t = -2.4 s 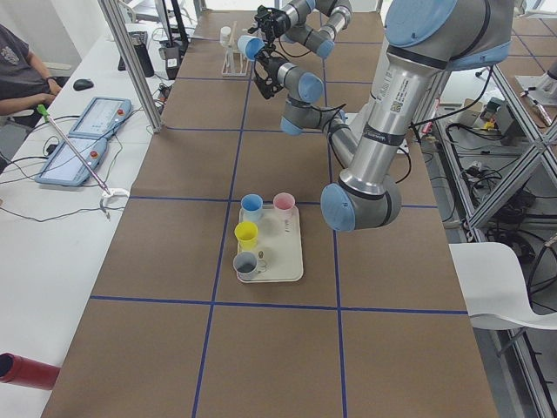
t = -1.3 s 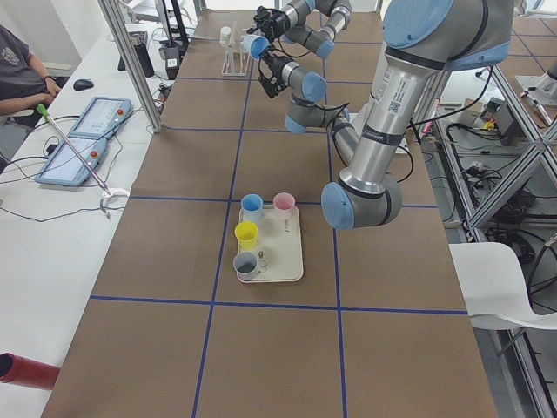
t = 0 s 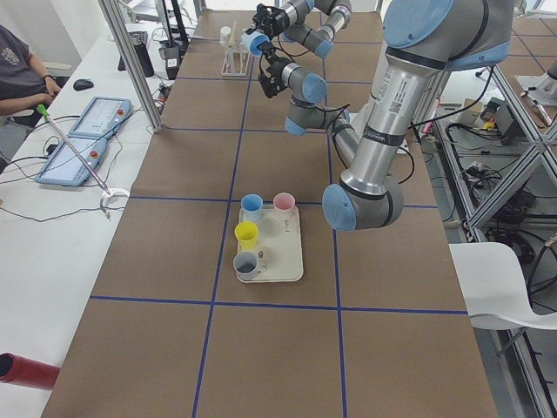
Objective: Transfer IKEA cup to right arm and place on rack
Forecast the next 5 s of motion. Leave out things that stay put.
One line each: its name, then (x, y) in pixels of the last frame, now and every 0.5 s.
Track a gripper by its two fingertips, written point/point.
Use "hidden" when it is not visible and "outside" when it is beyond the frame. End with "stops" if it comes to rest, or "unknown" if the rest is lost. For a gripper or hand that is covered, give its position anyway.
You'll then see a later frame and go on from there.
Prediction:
light blue cup: (255, 44) (243, 39) (230, 36) (217, 32) (207, 21) (203, 16) (202, 16) (204, 18) (208, 21) (211, 23) (213, 25)
robot's left gripper: (267, 68)/(259, 47) (265, 78)/(261, 55) (260, 95)/(258, 69) (257, 134)/(256, 109) (267, 179)/(267, 154) (279, 210)/(278, 186) (280, 215)/(280, 191) (281, 212)/(281, 188) stops
robot's right gripper: (246, 35)/(250, 51) (233, 31)/(235, 44) (220, 36)/(223, 41) (210, 30)/(215, 30) (201, 21)/(207, 16) (197, 18)/(203, 10) (195, 17)/(201, 8) (200, 23)/(206, 14) (205, 25)/(210, 15) (207, 28)/(212, 19) (209, 32)/(214, 22)

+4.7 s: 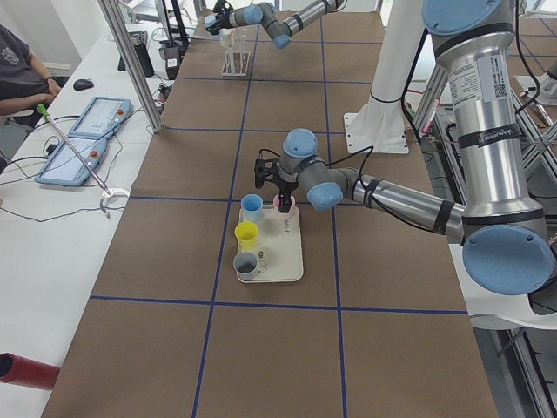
light blue cup: (212, 24) (215, 26) (217, 27) (219, 30) (220, 32) (221, 33) (222, 34) (223, 34) (223, 36) (223, 40) (223, 43)
robot's right gripper: (208, 30)/(213, 21) (209, 32)/(214, 22) (213, 31)/(218, 21) (215, 35)/(220, 25) (216, 37)/(220, 27) (217, 38)/(221, 28) (218, 38)/(222, 28) (219, 38)/(223, 28) (218, 39)/(224, 25) (217, 35)/(223, 22) (211, 22)/(218, 9)

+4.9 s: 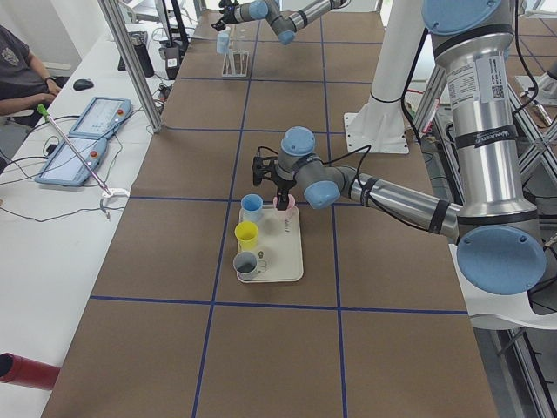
pink cup: (284, 206) (284, 206) (284, 206) (284, 206) (284, 206) (284, 206) (284, 206) (279, 196) (272, 181) (265, 166) (254, 145)
robot's left gripper: (278, 207)/(278, 183) (278, 207)/(278, 183) (279, 210)/(279, 187) (279, 220)/(278, 198) (285, 222)/(284, 199) (284, 222)/(283, 202) (284, 221)/(284, 206) (286, 212)/(286, 211) (283, 202)/(283, 202) (270, 178)/(270, 177) (251, 133)/(251, 132)
robot's right gripper: (213, 26)/(220, 13) (206, 8)/outside outside outside outside/(219, 1) outside/(220, 2) outside/(220, 4) outside/(221, 6) outside/(221, 6) (218, 5)/(224, 14) (230, 18)/(235, 32)

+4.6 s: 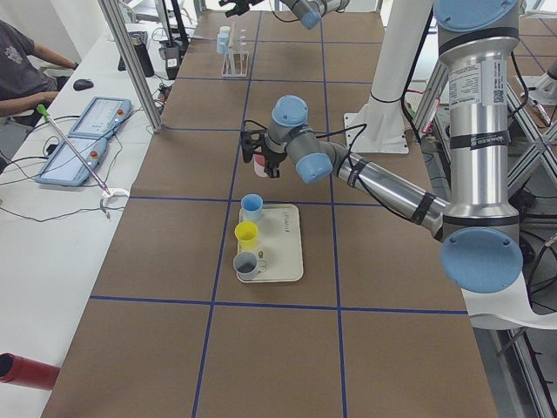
pink cup: (264, 164) (252, 140) (241, 117) (233, 95) (241, 85) (249, 75) (254, 69) (258, 66) (260, 64) stops
robot's left gripper: (266, 170)/(266, 170) (249, 128)/(249, 127) (235, 118)/(234, 117) (238, 106)/(238, 105) (250, 88)/(250, 88) (255, 81)/(254, 80) (259, 78)/(259, 78) (262, 76)/(262, 75) (263, 75)/(263, 74) (265, 73)/(265, 72) (267, 71)/(267, 71)
robot's right gripper: (219, 6)/(225, 16) (233, 21)/(238, 36) (246, 31)/(251, 49) (253, 40)/(258, 59) (253, 43)/(259, 62) (252, 47)/(258, 66) stops

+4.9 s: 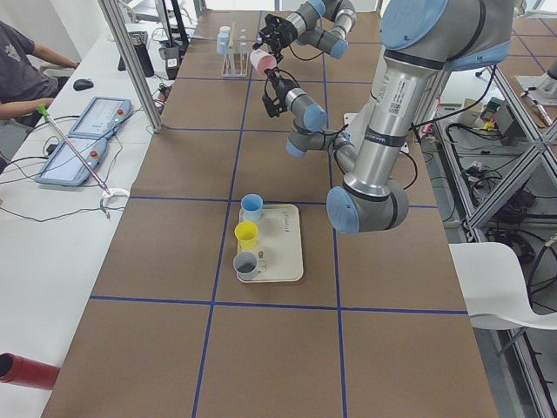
pink cup: (263, 62) (264, 61) (265, 61) (265, 60) (259, 57) (244, 49) (228, 41) (217, 35) (210, 30) stops
robot's left gripper: (267, 71)/(266, 71) (268, 71)/(267, 70) (269, 70)/(269, 69) (271, 76)/(268, 63) (273, 81)/(268, 62) (268, 82)/(264, 62) (255, 91)/(254, 68) (239, 106)/(240, 81) (236, 131)/(238, 108) (240, 145)/(242, 121) (242, 147)/(244, 123)
robot's right gripper: (254, 50)/(260, 69) (254, 51)/(261, 69) (254, 51)/(260, 69) (253, 55)/(258, 68) (251, 50)/(256, 63) (235, 41)/(239, 52) (217, 34)/(222, 39) (208, 29)/(214, 28) (199, 29)/(206, 24) (197, 26)/(205, 19) (199, 23)/(206, 16)

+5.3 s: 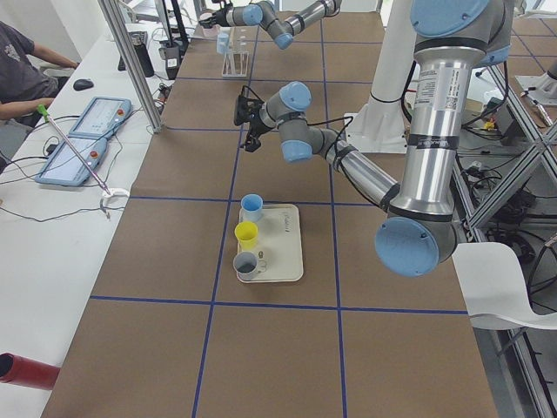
pink cup: (209, 26) (212, 27) (215, 29) (217, 31) (218, 34) (220, 37) (221, 40) (221, 42) (222, 46) (222, 50) (222, 50)
robot's left gripper: (242, 147)/(244, 123) (243, 147)/(245, 123) (243, 161)/(245, 138) (243, 180)/(247, 158) (241, 185)/(246, 162) (241, 185)/(246, 163) (240, 187)/(245, 164) (240, 187)/(244, 164) (241, 186)/(245, 164) (238, 190)/(243, 167) (237, 206)/(243, 183)
robot's right gripper: (201, 24)/(209, 18) (206, 27)/(214, 22) (208, 27)/(216, 22) (209, 28)/(217, 23) (211, 32)/(218, 26) (212, 35)/(220, 29) (214, 38)/(221, 31) (215, 40)/(222, 34) (214, 41)/(224, 32) (211, 30)/(221, 22) (214, 13)/(225, 9)

